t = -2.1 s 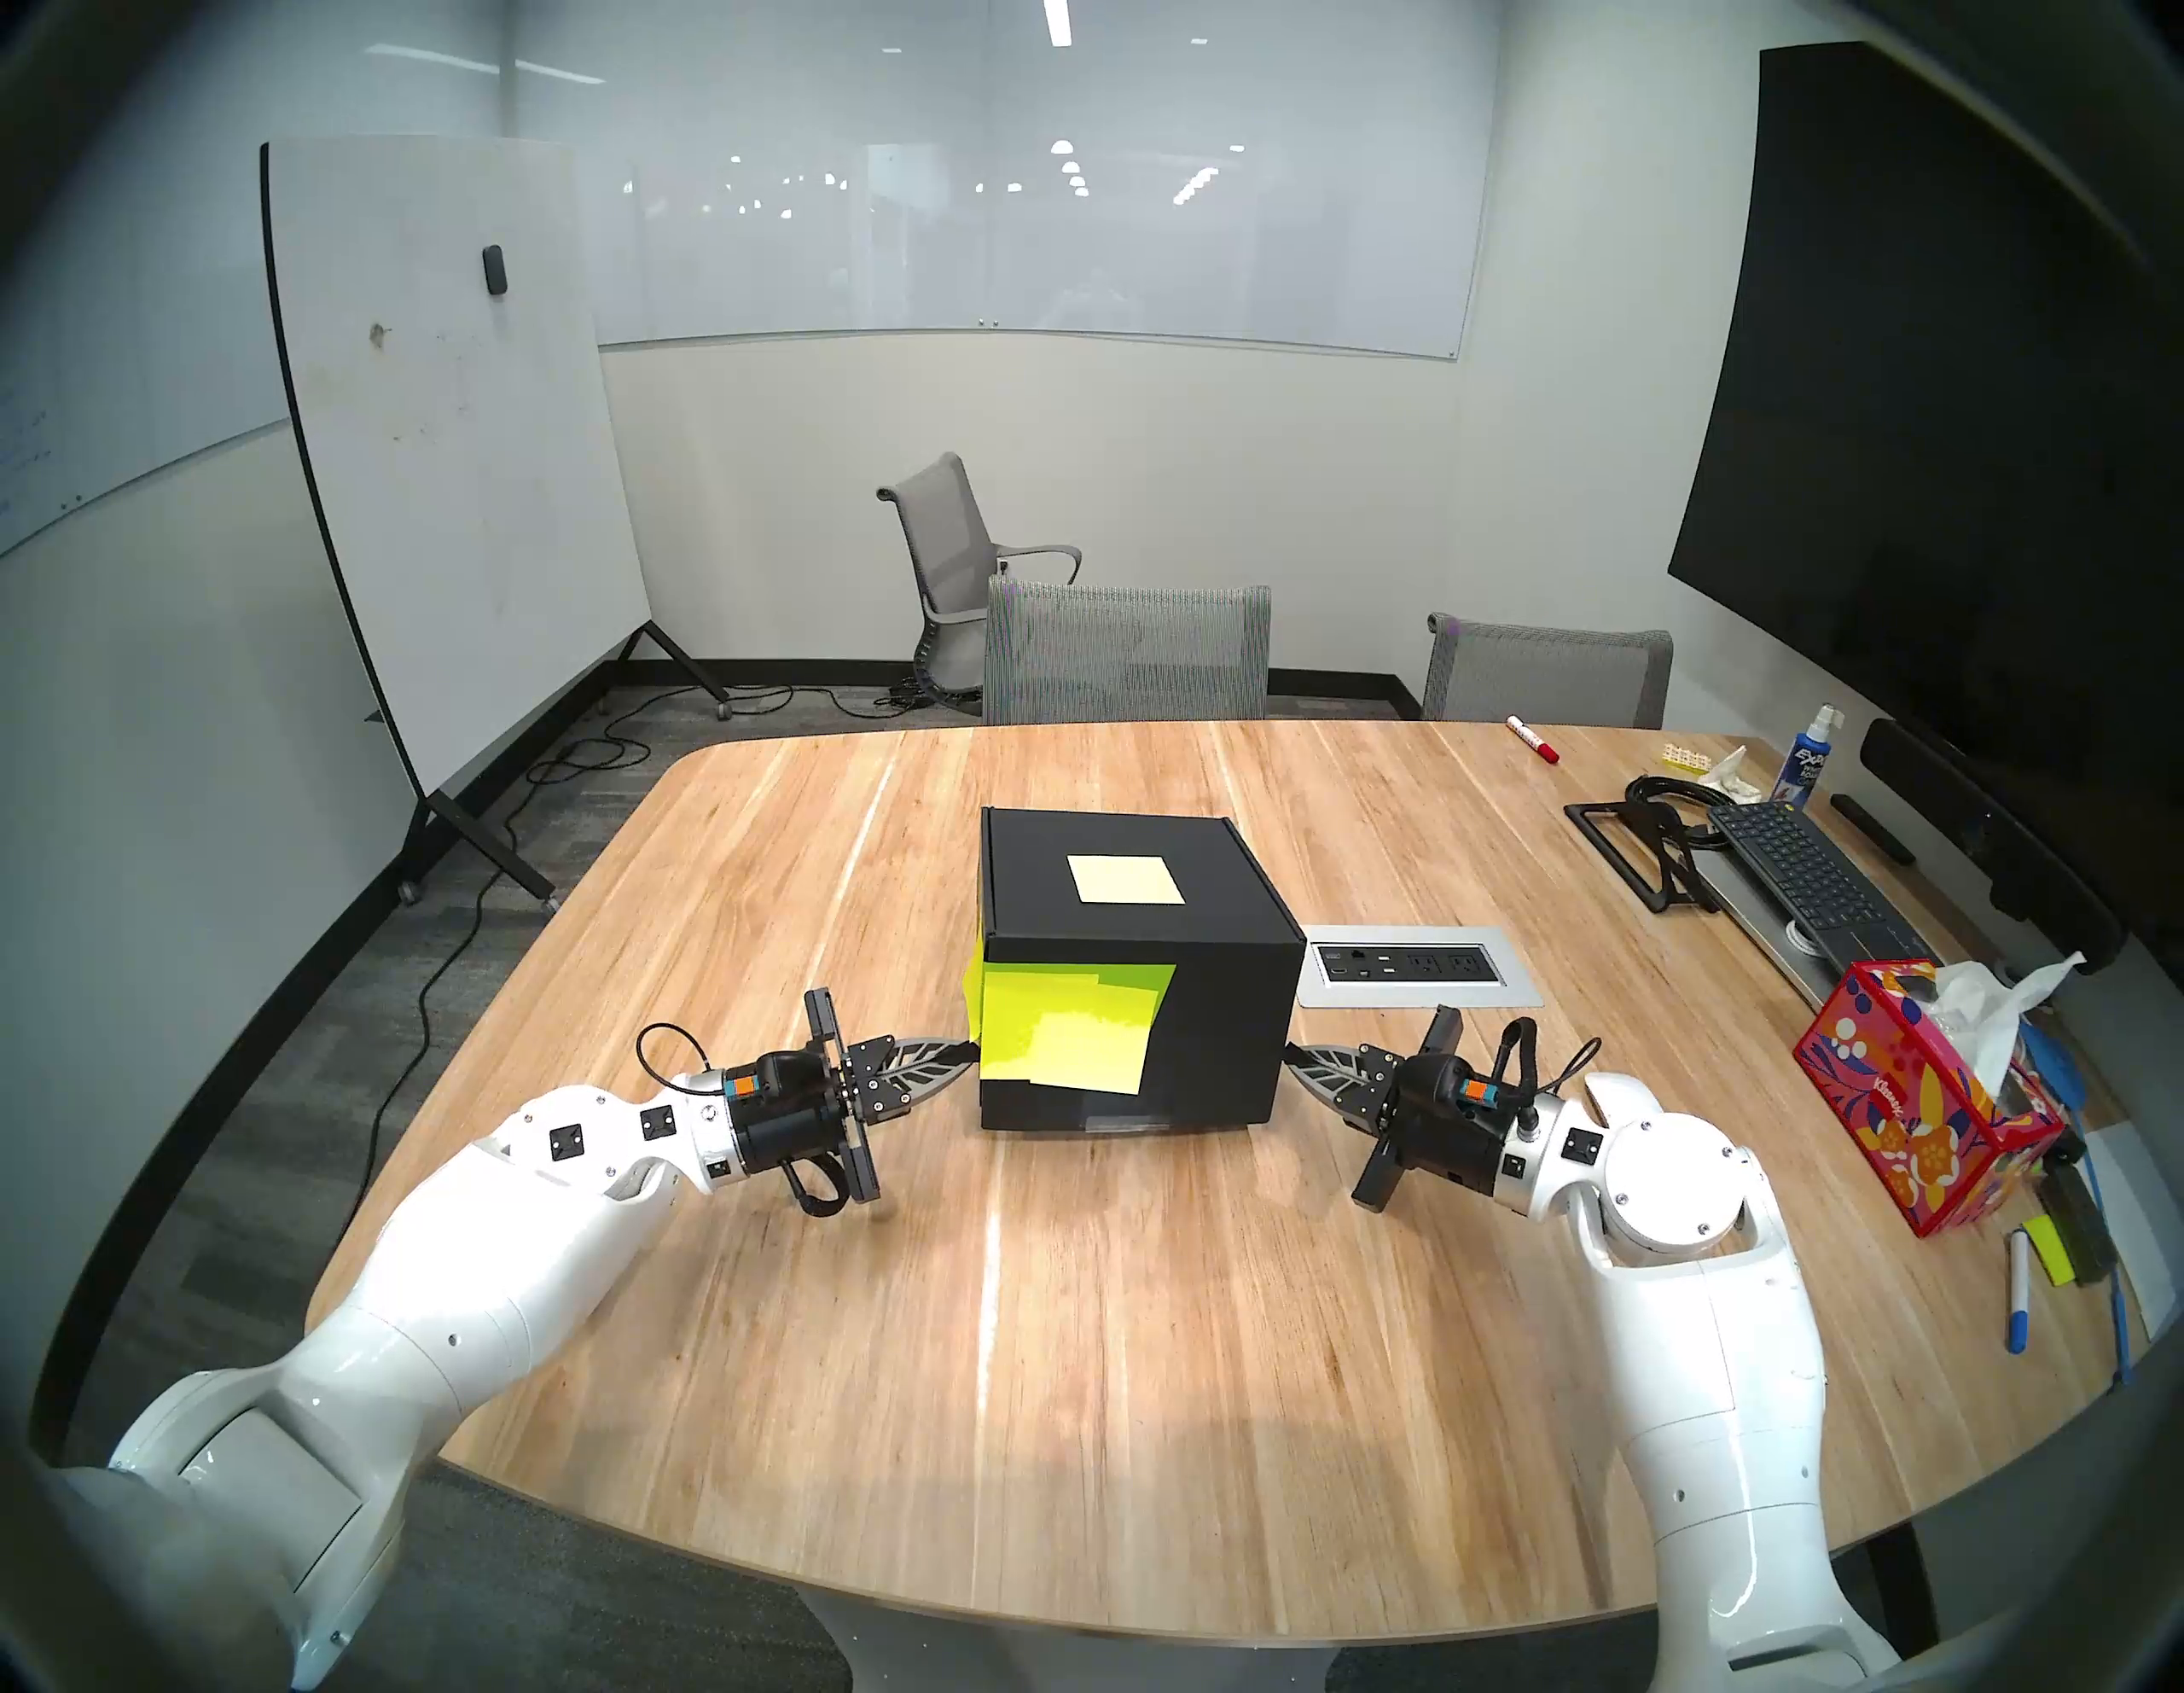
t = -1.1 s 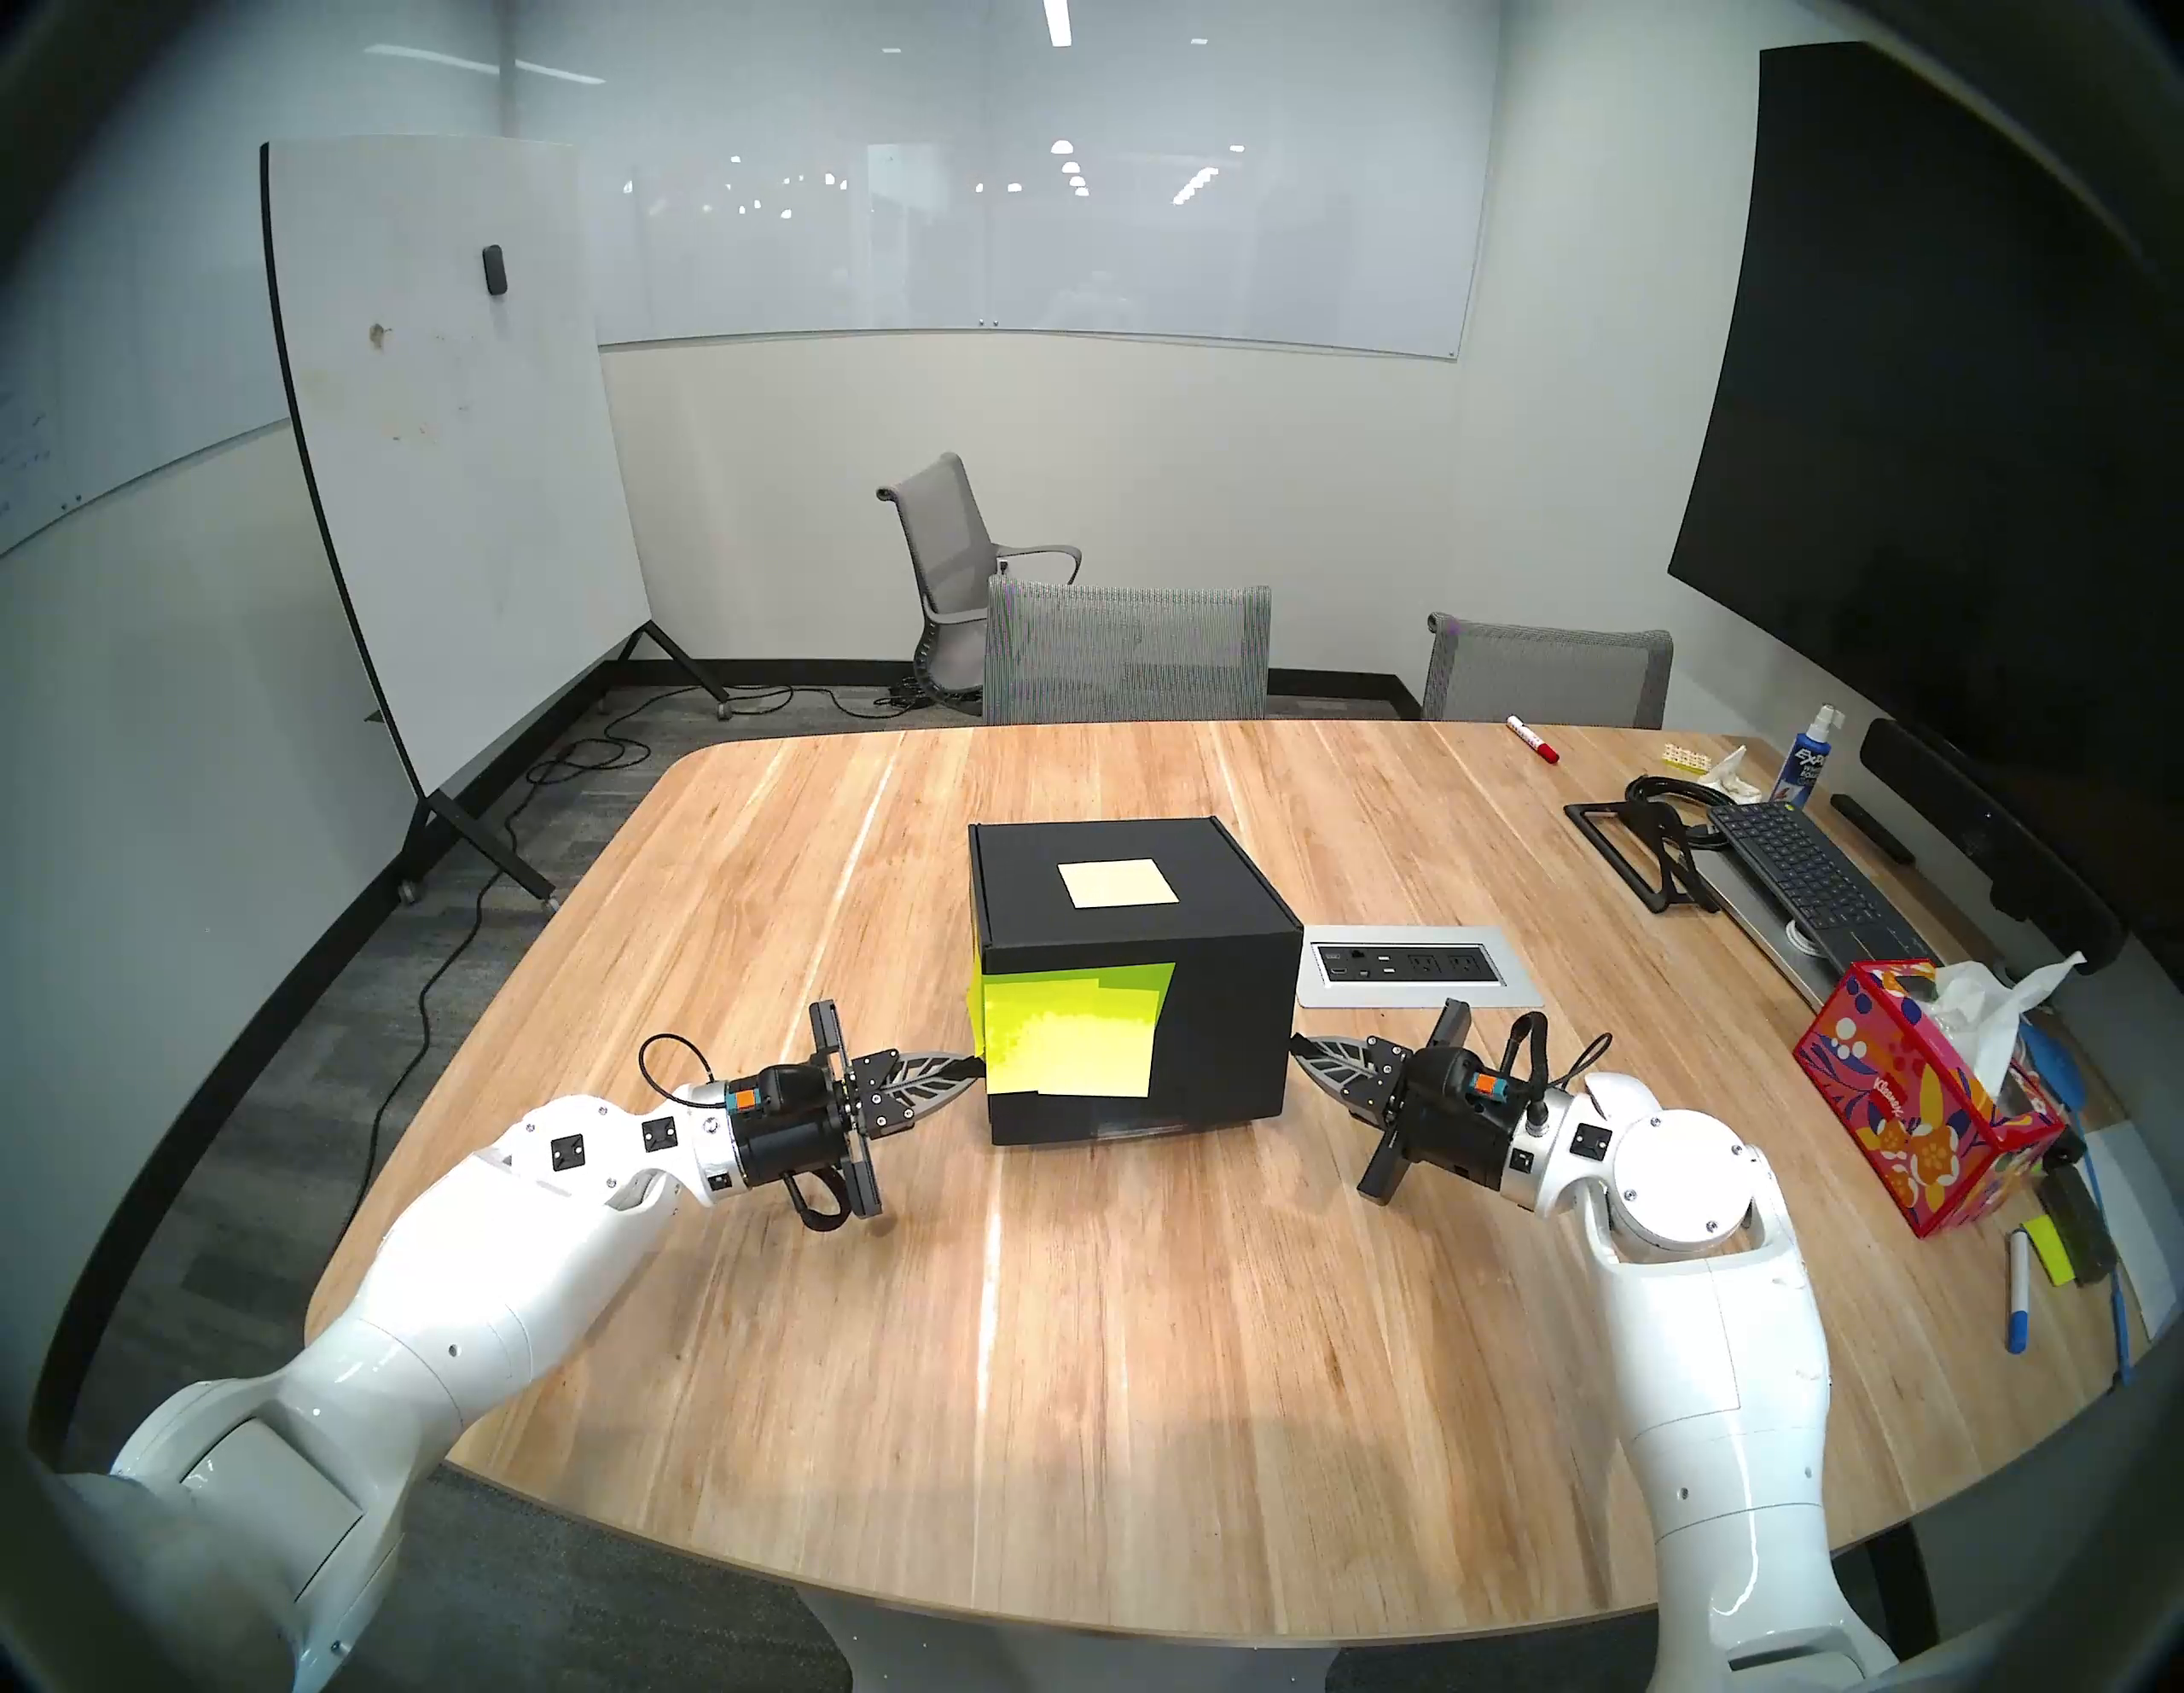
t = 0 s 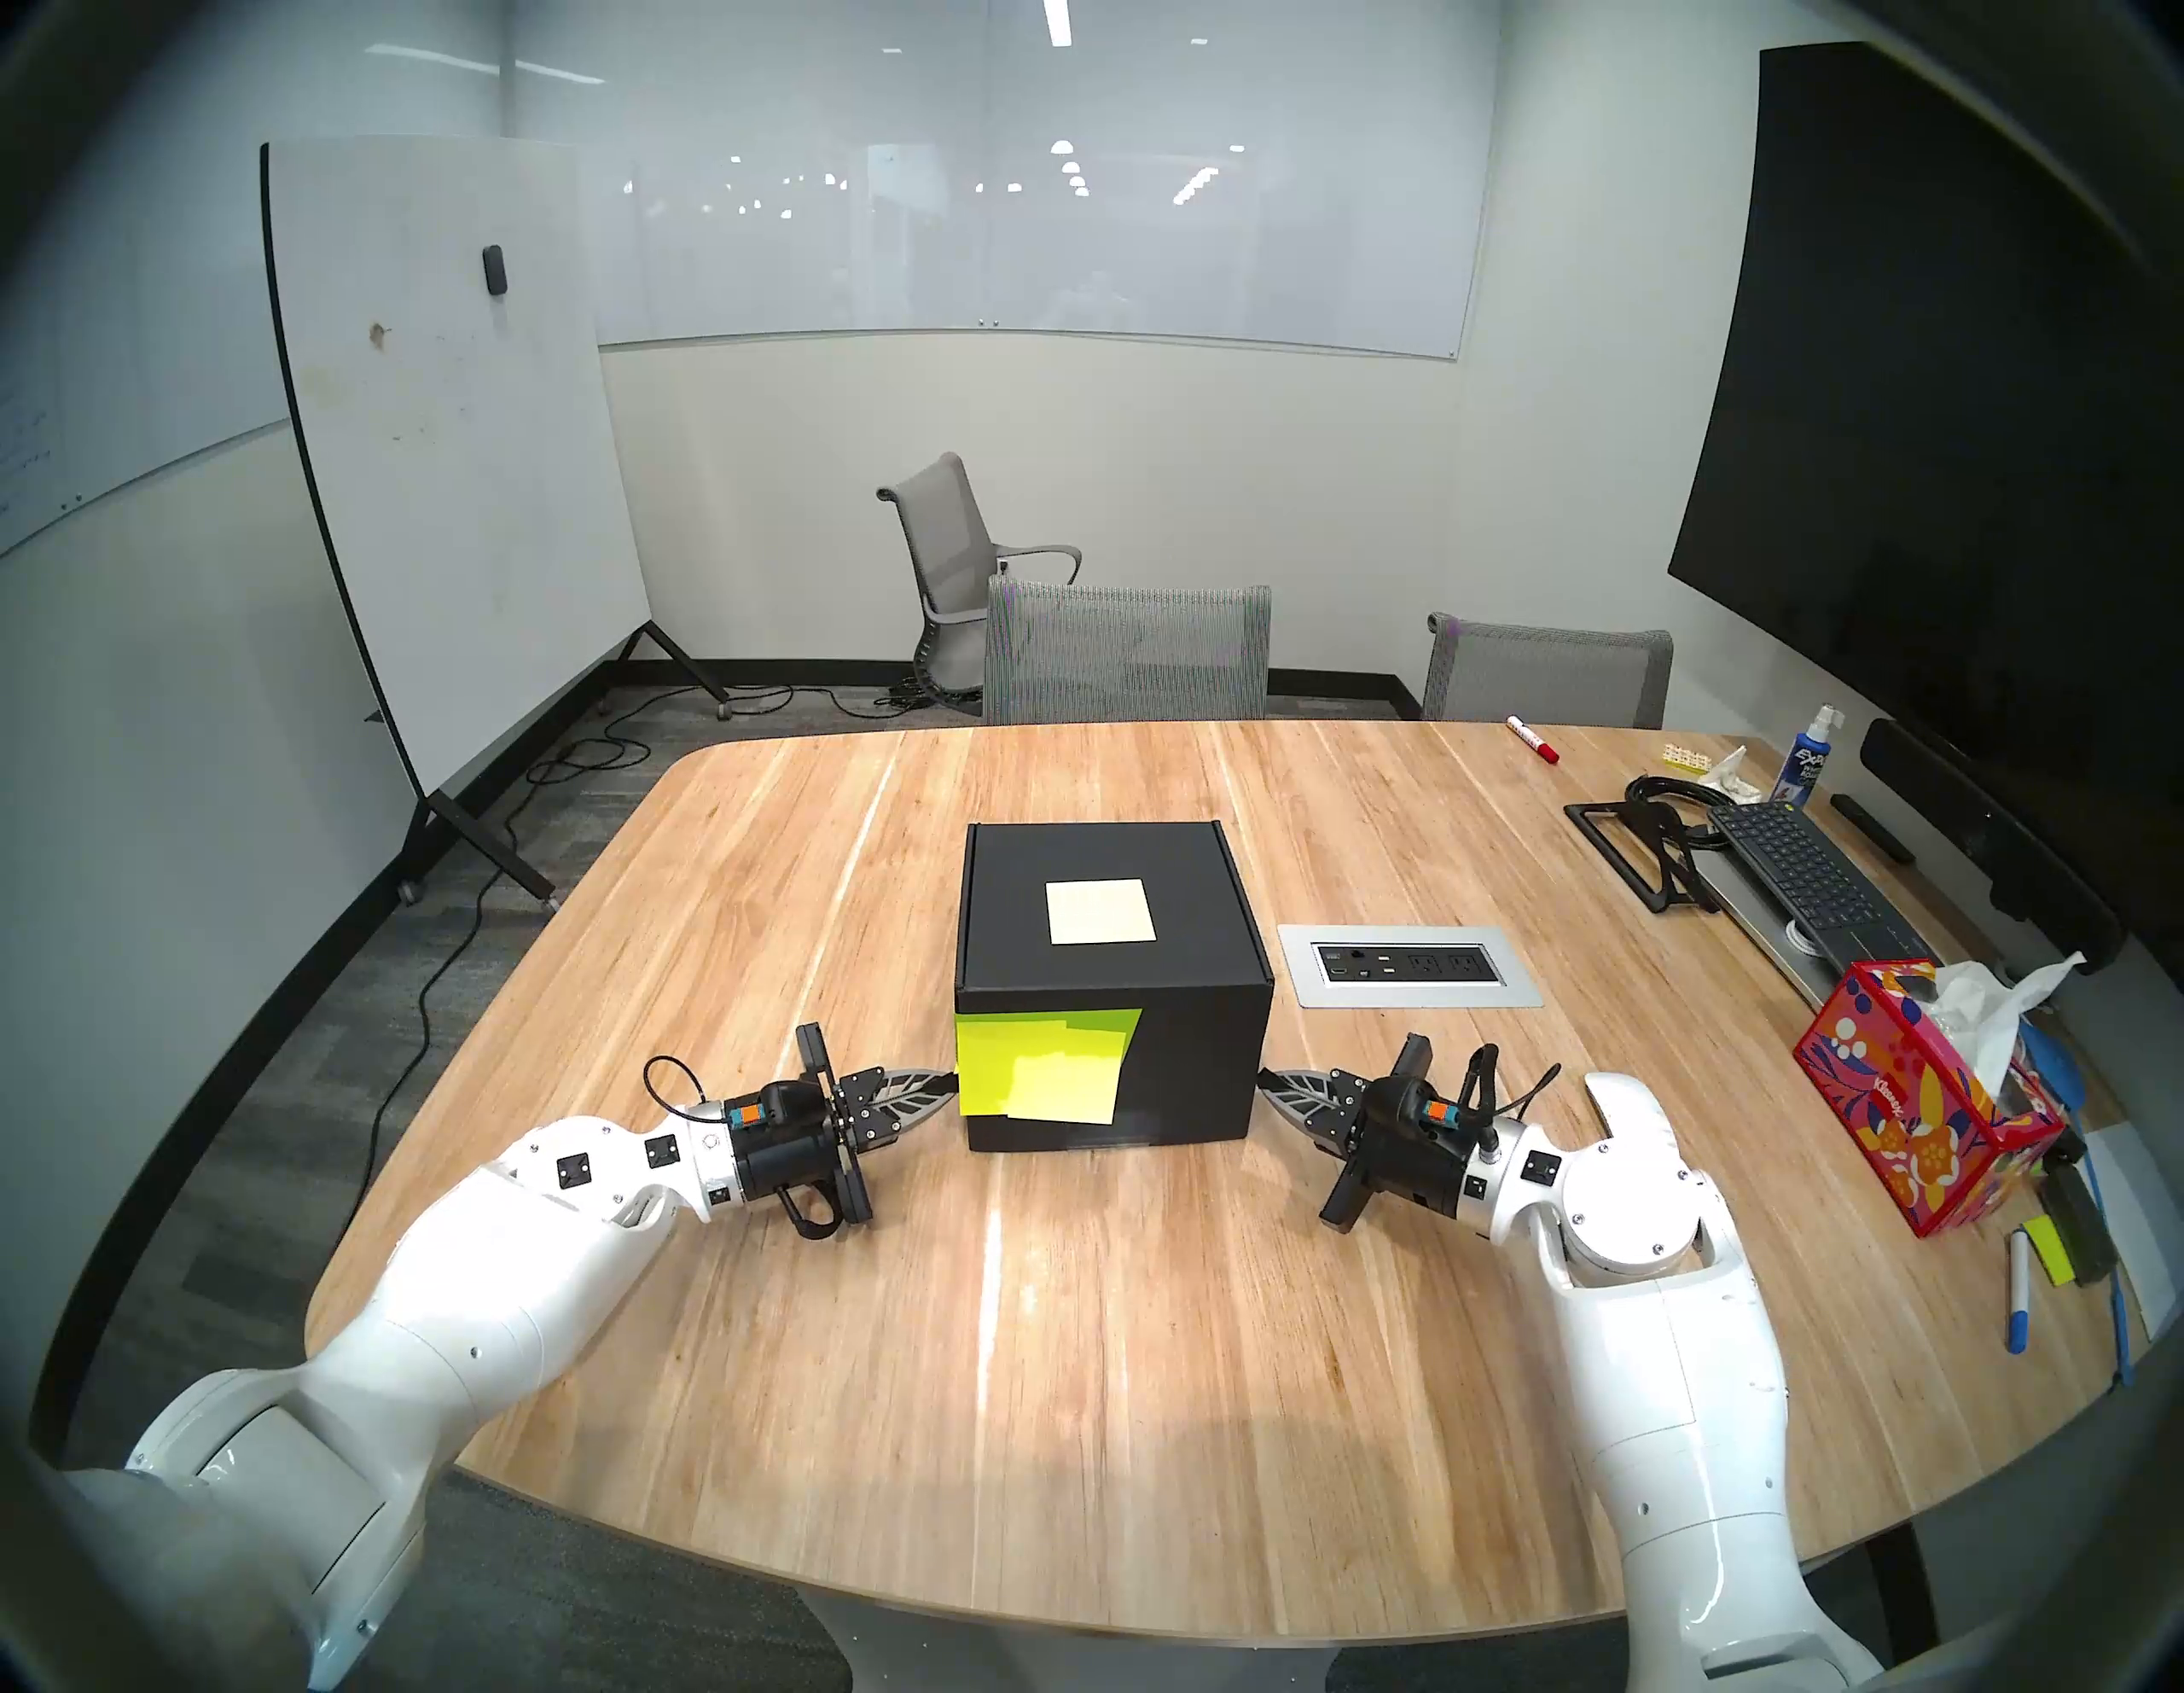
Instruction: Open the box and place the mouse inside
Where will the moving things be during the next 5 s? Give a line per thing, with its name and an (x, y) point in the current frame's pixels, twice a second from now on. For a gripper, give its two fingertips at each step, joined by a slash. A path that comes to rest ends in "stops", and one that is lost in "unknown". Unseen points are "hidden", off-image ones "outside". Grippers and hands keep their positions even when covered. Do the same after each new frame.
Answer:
black cardboard box with sticky notes: (1109, 987) (1103, 981) (1102, 980) (1105, 980) (1109, 980) (1113, 980) (1122, 970) (1131, 961) (1140, 952) (1140, 943) (1140, 934)
robot's left gripper: (962, 1076)/(964, 1080) (958, 1071)/(959, 1074) (959, 1079)/(960, 1082) (950, 1086)/(952, 1090) (960, 1087)/(961, 1091) (972, 1085)/(973, 1089) (974, 1068)/(975, 1072) (985, 1072)/(986, 1076) (979, 1027)/(981, 1031) (974, 1001)/(975, 1004) (976, 983)/(978, 987)
robot's right gripper: (1257, 1078)/(1255, 1082) (1250, 1075)/(1249, 1079) (1251, 1072)/(1249, 1075) (1245, 1073)/(1243, 1076) (1253, 1067)/(1251, 1070) (1269, 1059)/(1267, 1062) (1278, 1060)/(1276, 1063) (1298, 1055)/(1295, 1058) (1303, 1032)/(1301, 1035) (1298, 1017)/(1296, 1021) (1301, 1002)/(1299, 1006)

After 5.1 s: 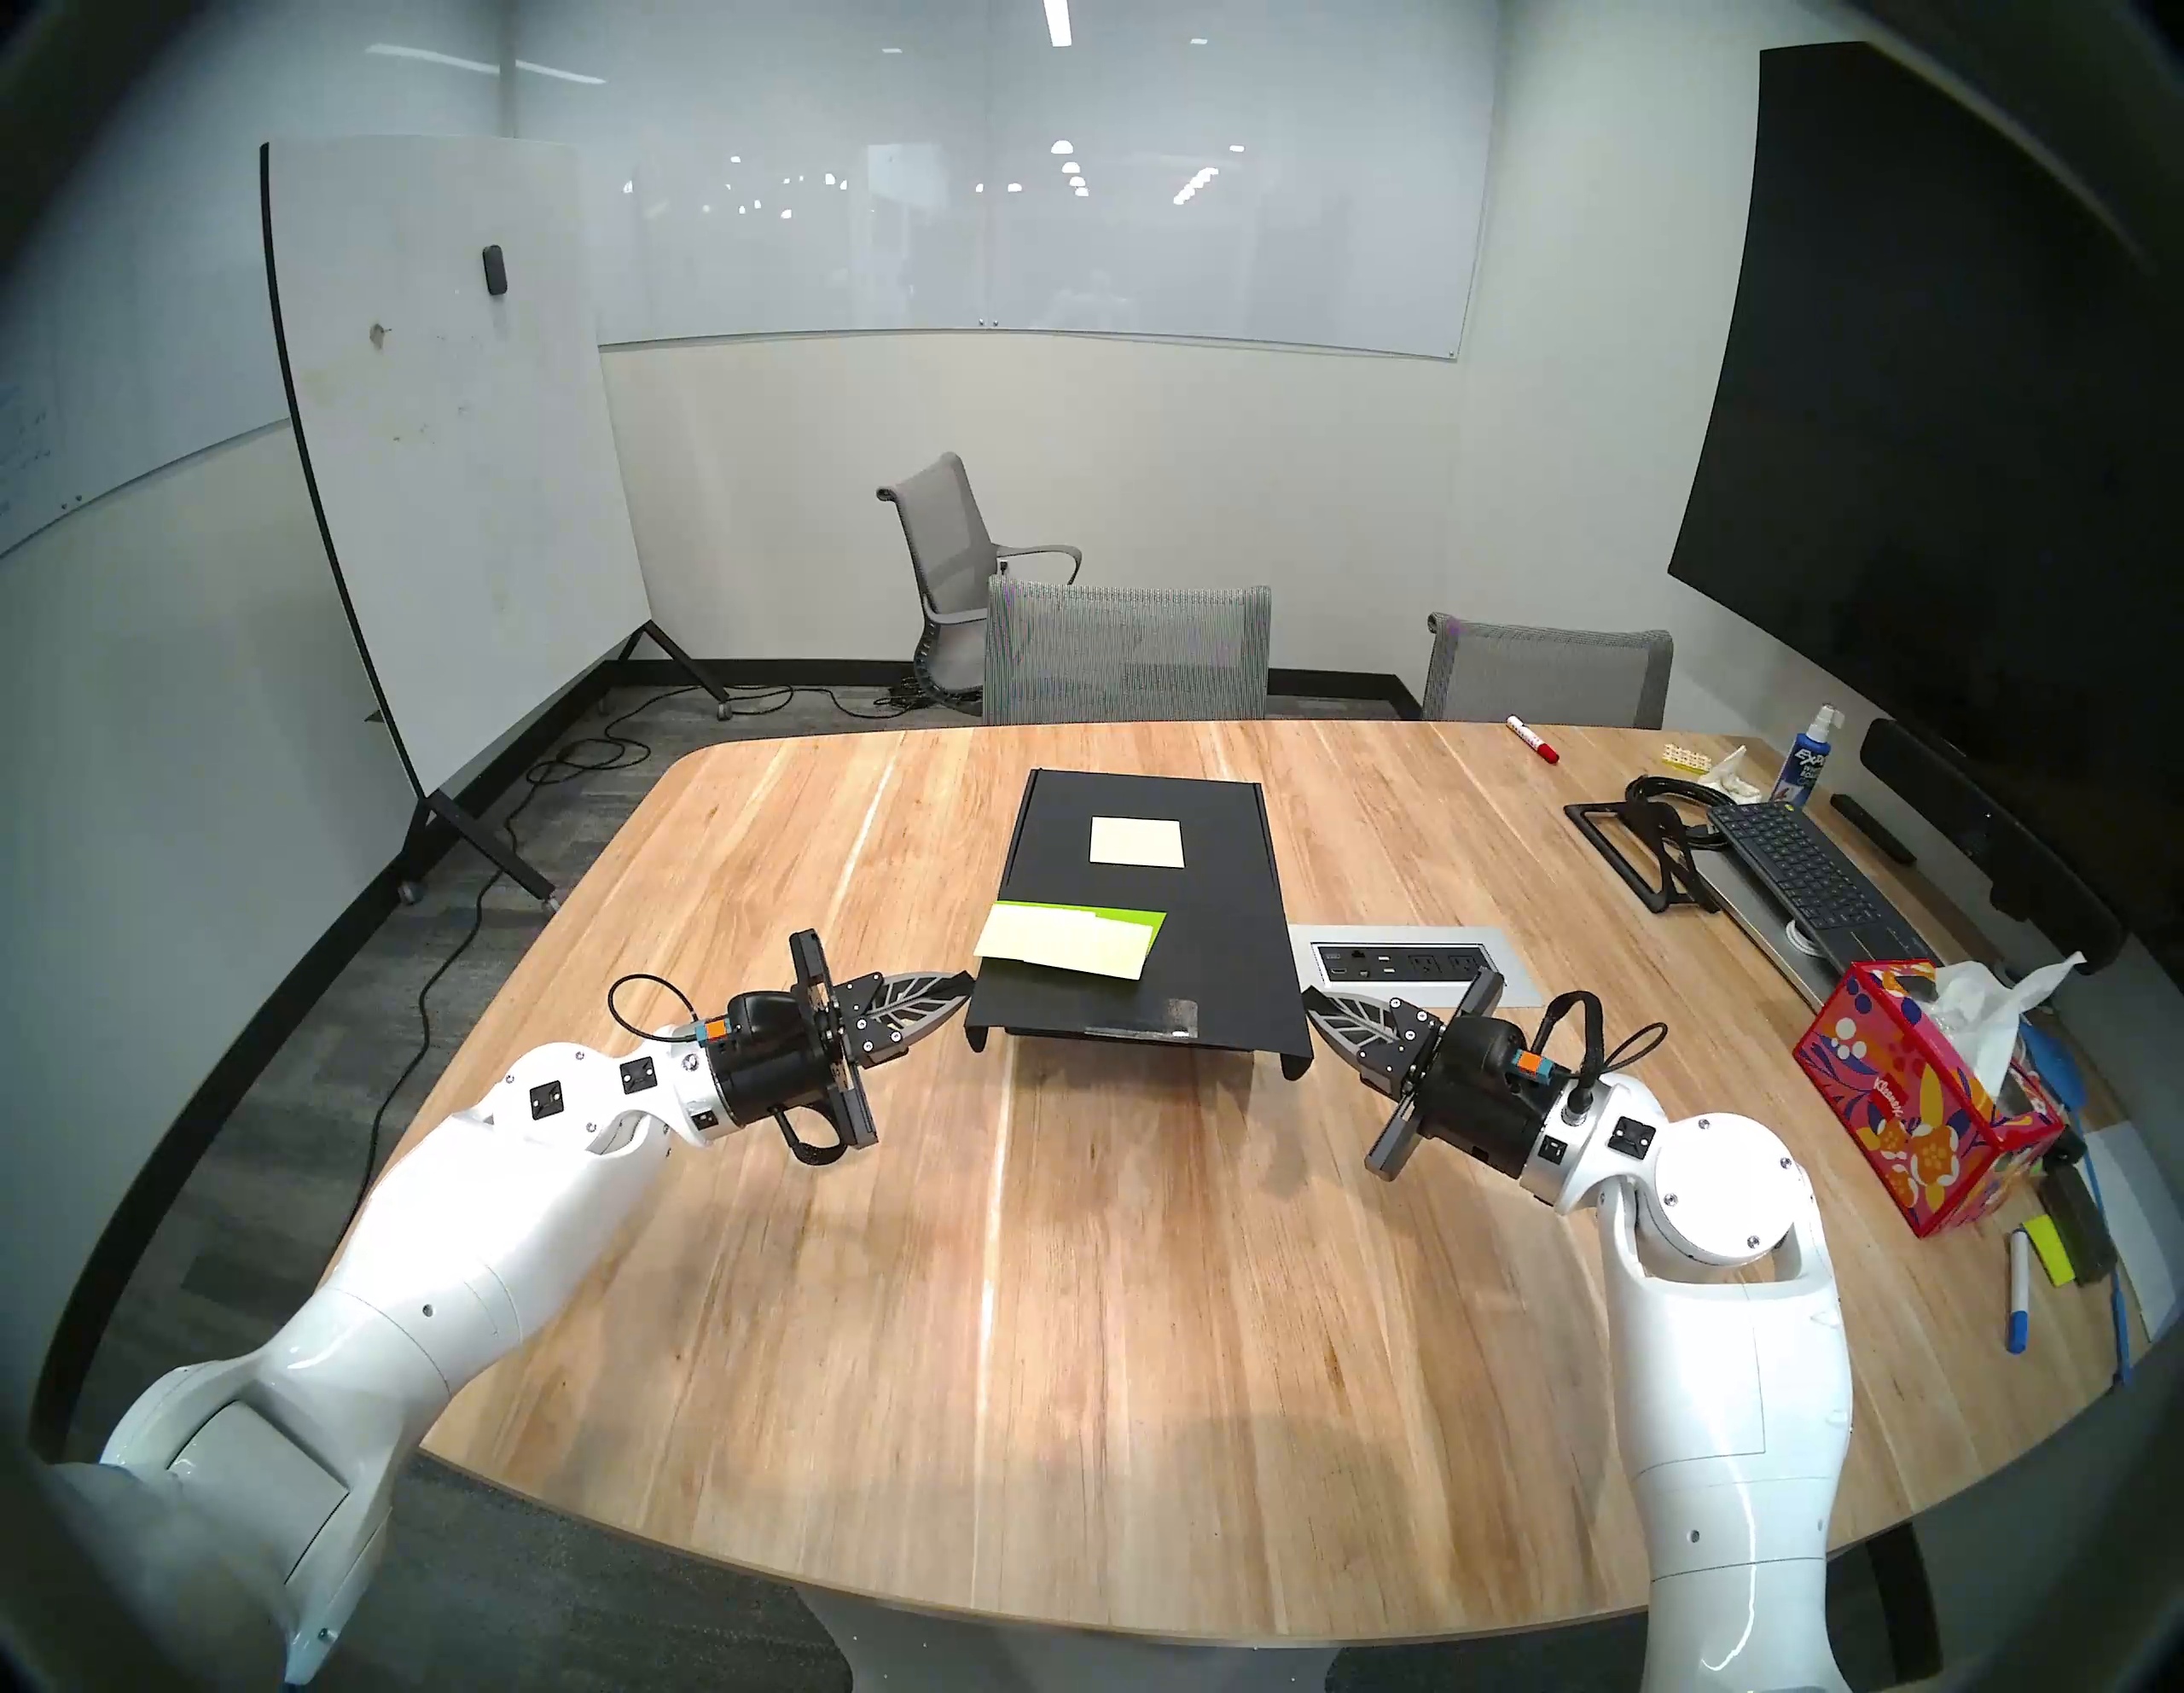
black cardboard box with sticky notes: (1140, 932) (1148, 937) (1152, 964) (1152, 990) (1150, 1014) (1142, 1034) (1142, 1062) (1143, 1093) (1124, 1200) stops
robot's left gripper: (976, 979)/(978, 983) (979, 972)/(981, 976) (965, 987)/(966, 991) (945, 979)/(947, 983) (944, 979)/(946, 984) (924, 942)/(925, 947) (908, 940)/(910, 946) (898, 940)/(899, 946) (866, 882)/(868, 889) (838, 852)/(840, 857) (828, 959)/(830, 964)
robot's right gripper: (1302, 999)/(1300, 1002) (1318, 998)/(1316, 1002) (1331, 1040)/(1328, 1044) (1348, 1068)/(1346, 1072) (1378, 1047)/(1376, 1051) (1385, 1028)/(1382, 1033) (1415, 1024)/(1412, 1029) (1449, 1038)/(1446, 1043) (1476, 1038)/(1473, 1045) (1481, 997)/(1477, 1003) (1470, 1032)/(1468, 1036)

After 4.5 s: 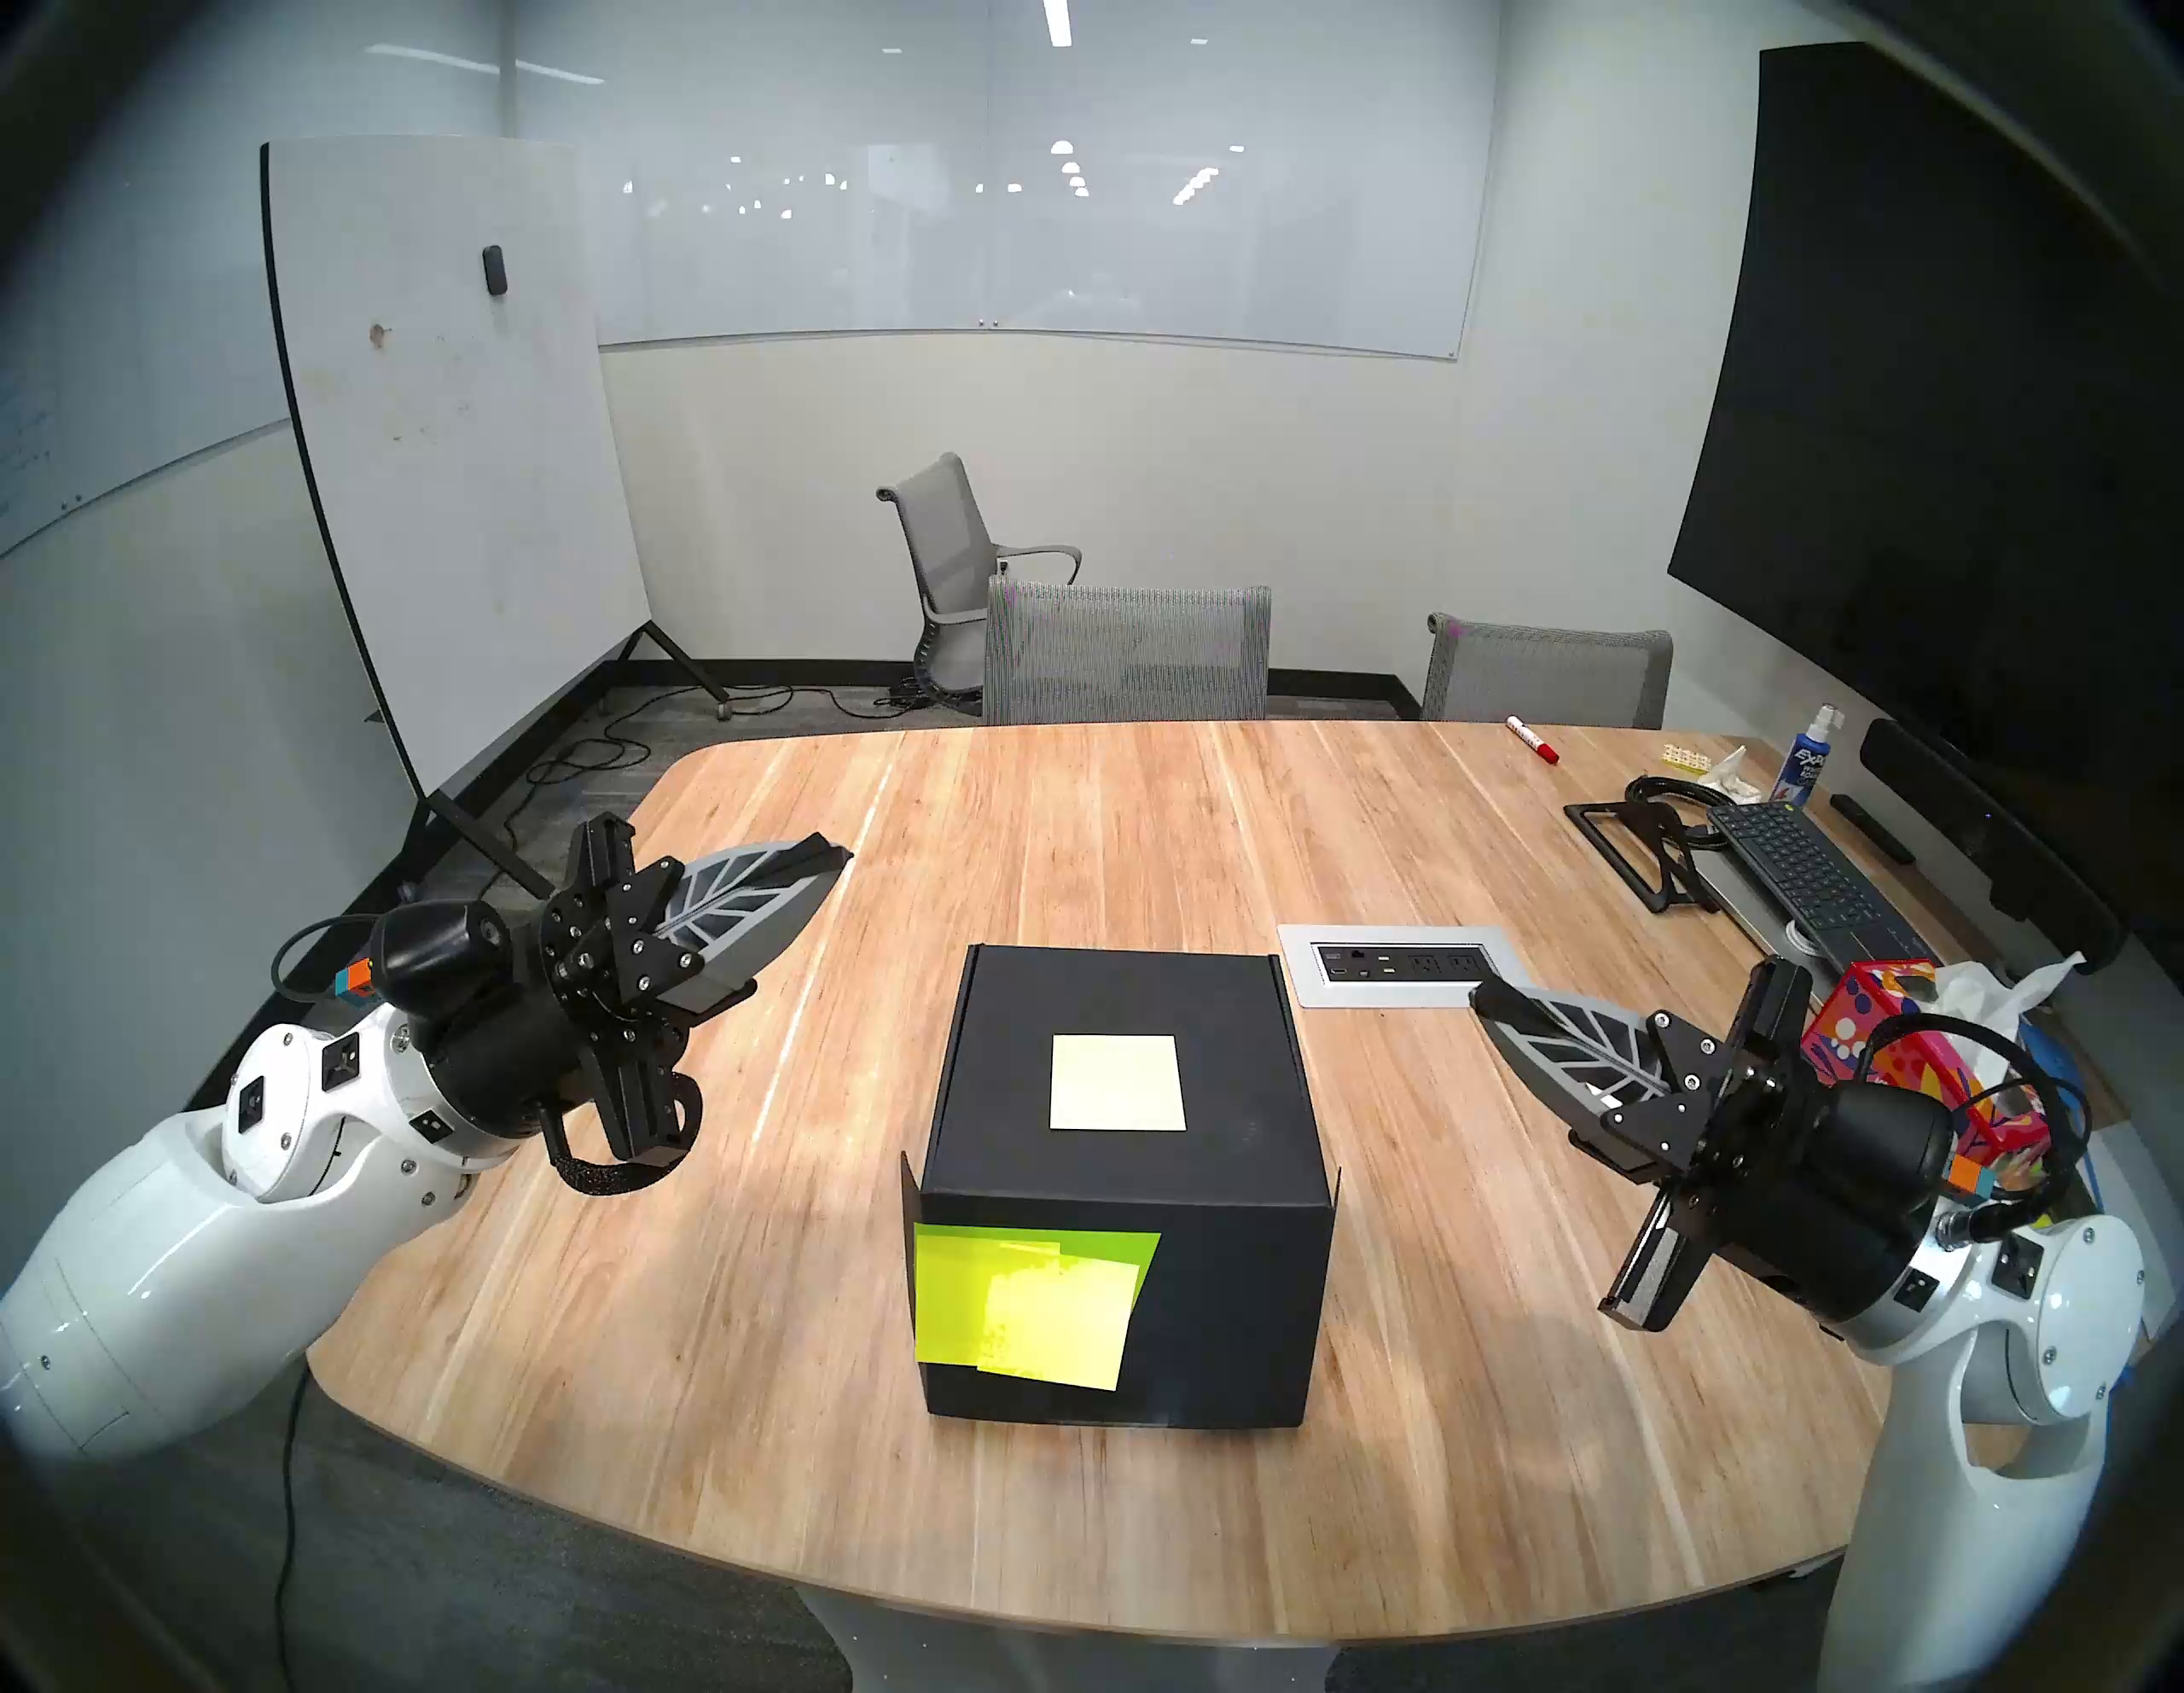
robot's left gripper: (838, 852)/(840, 857) (828, 959)/(830, 964) (843, 1073)/(844, 1078) (864, 1128)/(865, 1133) (862, 1131)/(863, 1136) (864, 1158)/(865, 1163) (862, 1159)/(863, 1164) (873, 1196)/(873, 1201) (869, 1146)/(887, 1283) (883, 1182)/(896, 1321) (883, 1194)/(894, 1327)
robot's right gripper: (1481, 997)/(1477, 1003) (1470, 1032)/(1468, 1036) (1448, 1095)/(1446, 1099) (1427, 1116)/(1424, 1121) (1422, 1143)/(1420, 1147) (1412, 1158)/(1410, 1163) (1400, 1169)/(1398, 1173) (1415, 1148)/(1387, 1216) (1428, 1130)/(1380, 1249) stops

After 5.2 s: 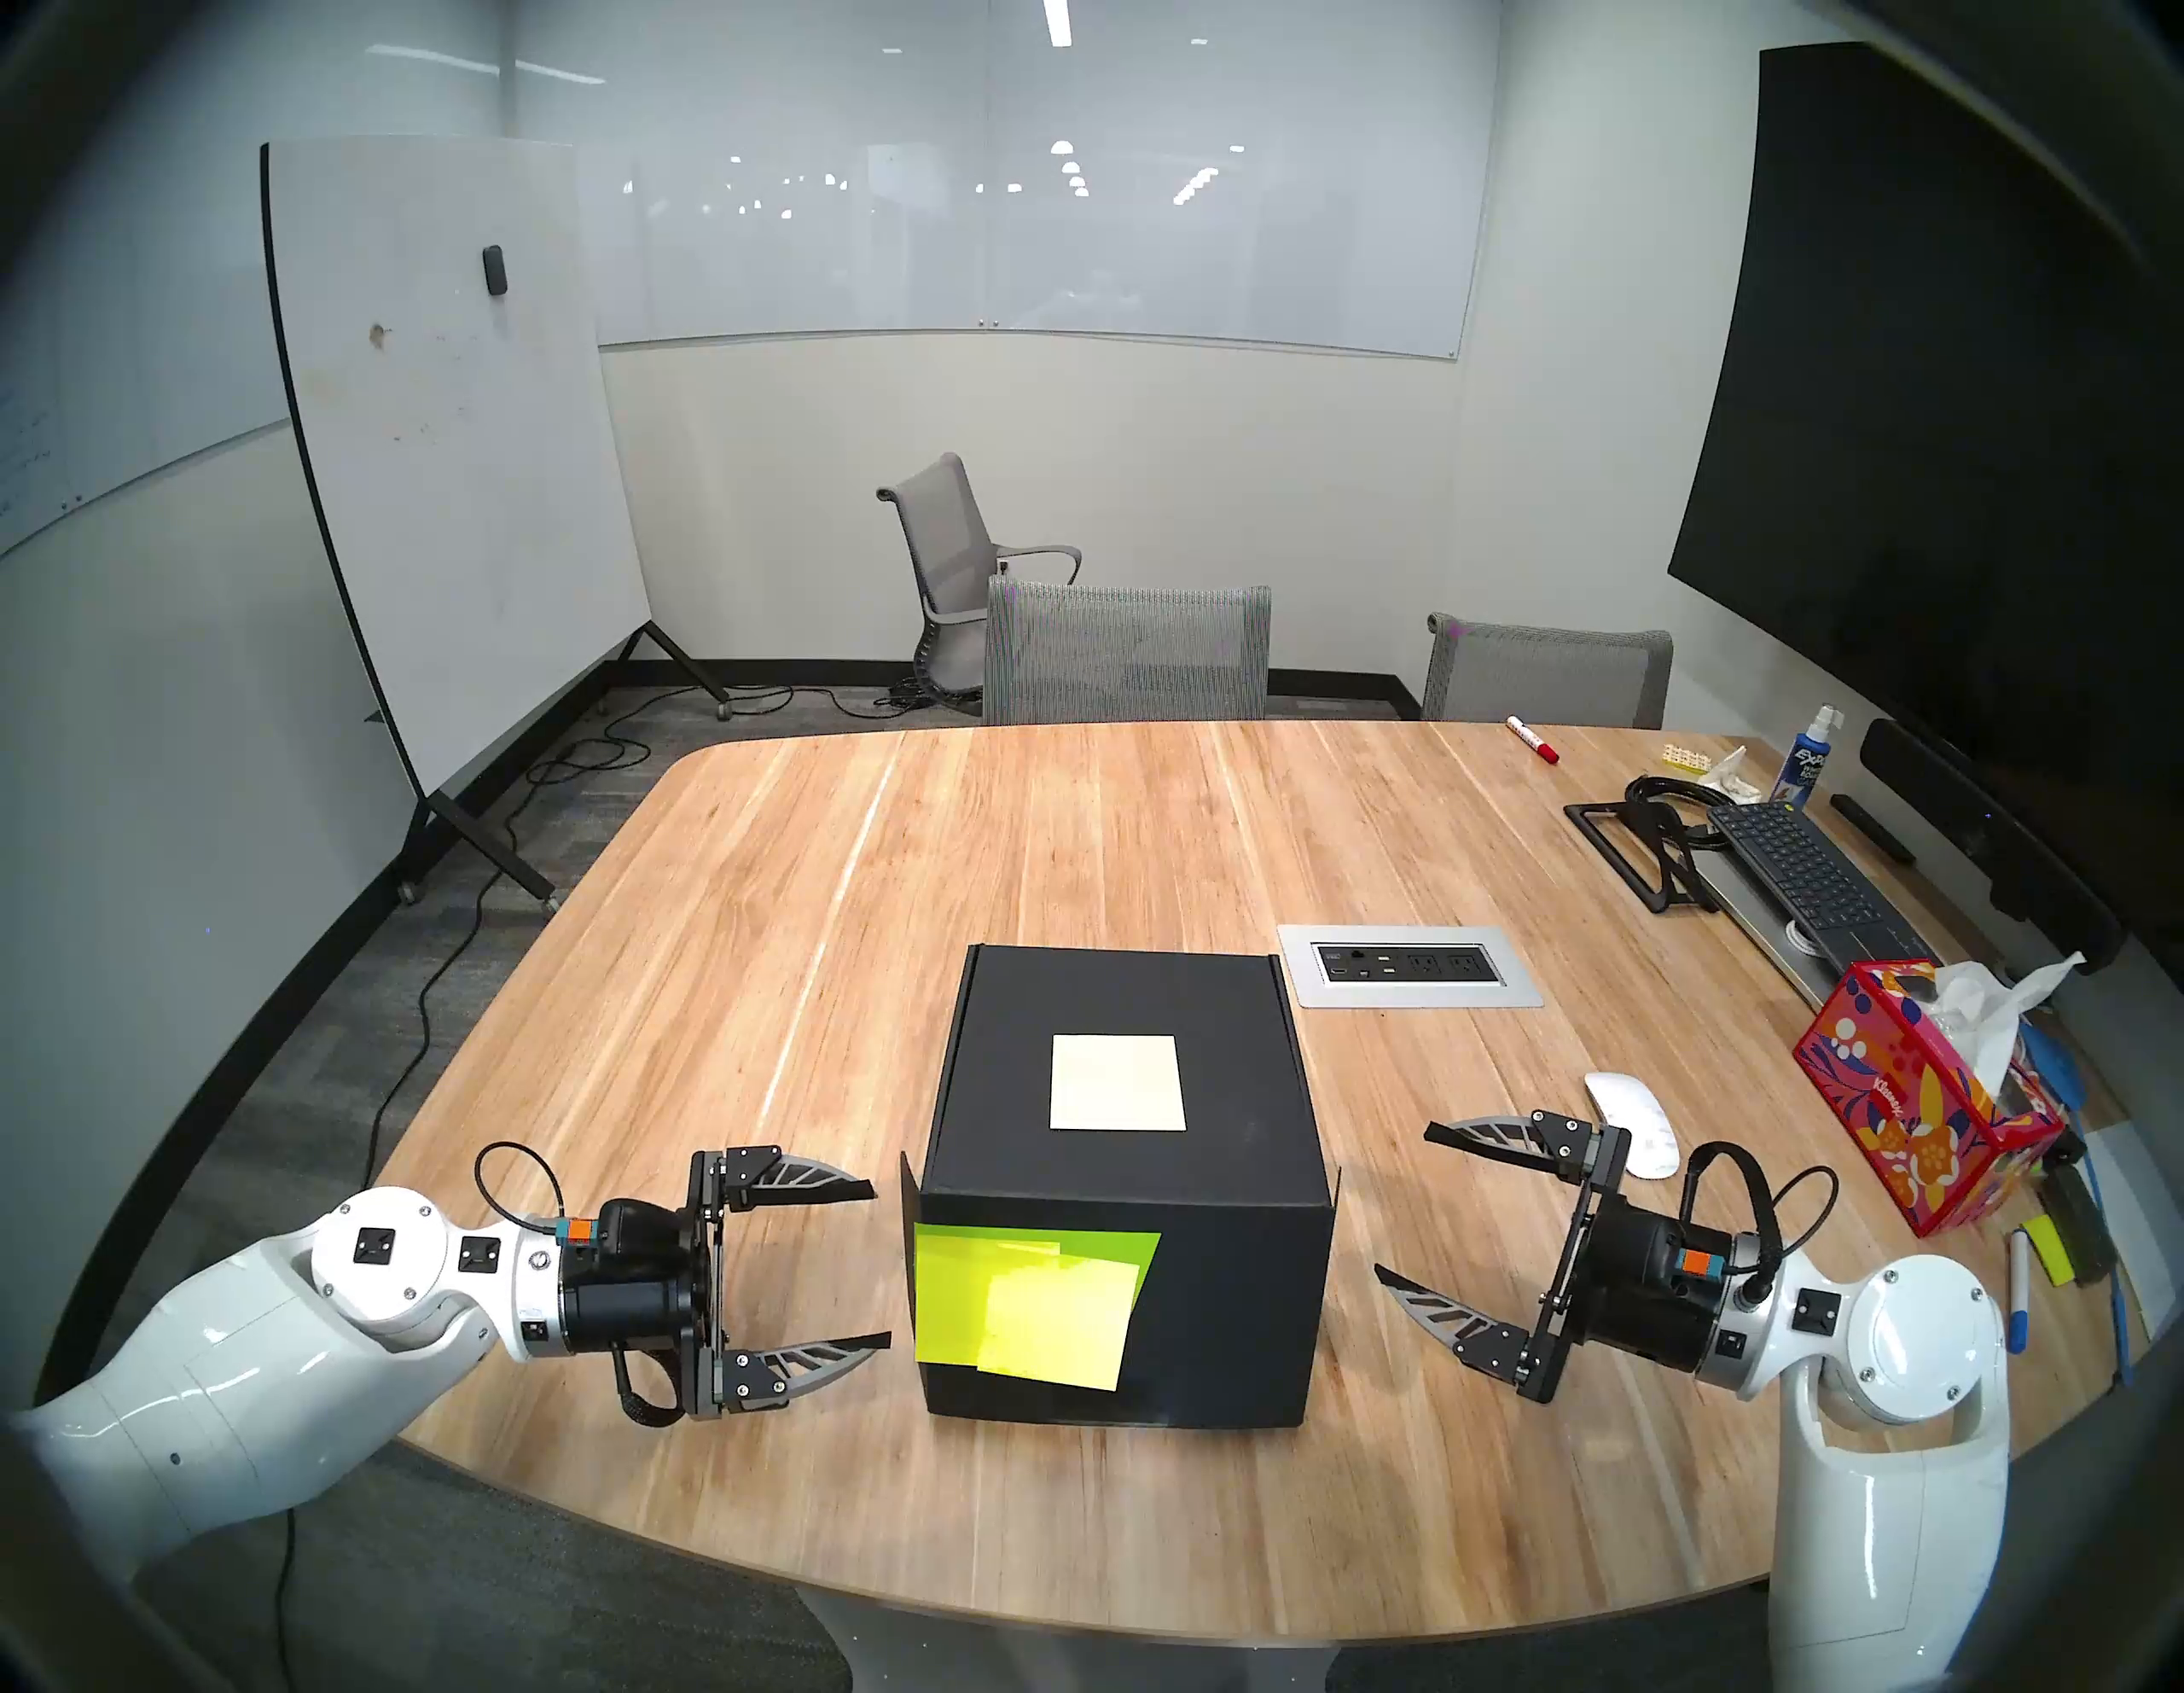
black cardboard box with sticky notes: (1123, 1188) (1123, 1188) (1123, 1188) (1120, 1199) (1130, 1226) (1147, 1235) stops
robot's left gripper: (879, 1195)/(891, 1324) (891, 1194)/(904, 1312) (907, 1196)/(912, 1314) (911, 1212)/(906, 1334) (915, 1245)/(910, 1315) (912, 1266)/(909, 1305) (906, 1306)/(905, 1311) (904, 1247)/(895, 1375) (909, 1244)/(901, 1373) (915, 1241)/(909, 1372) (925, 1238)/(919, 1369)
robot's right gripper: (1423, 1137)/(1377, 1261) (1412, 1137)/(1366, 1261) (1409, 1145)/(1362, 1267) (1418, 1138)/(1369, 1259) (1418, 1143)/(1370, 1261) (1418, 1142)/(1370, 1260) (1428, 1145)/(1381, 1266) (1420, 1199)/(1390, 1328) (1446, 1158)/(1421, 1276) (1427, 1179)/(1417, 1295) (1409, 1194)/(1406, 1313)

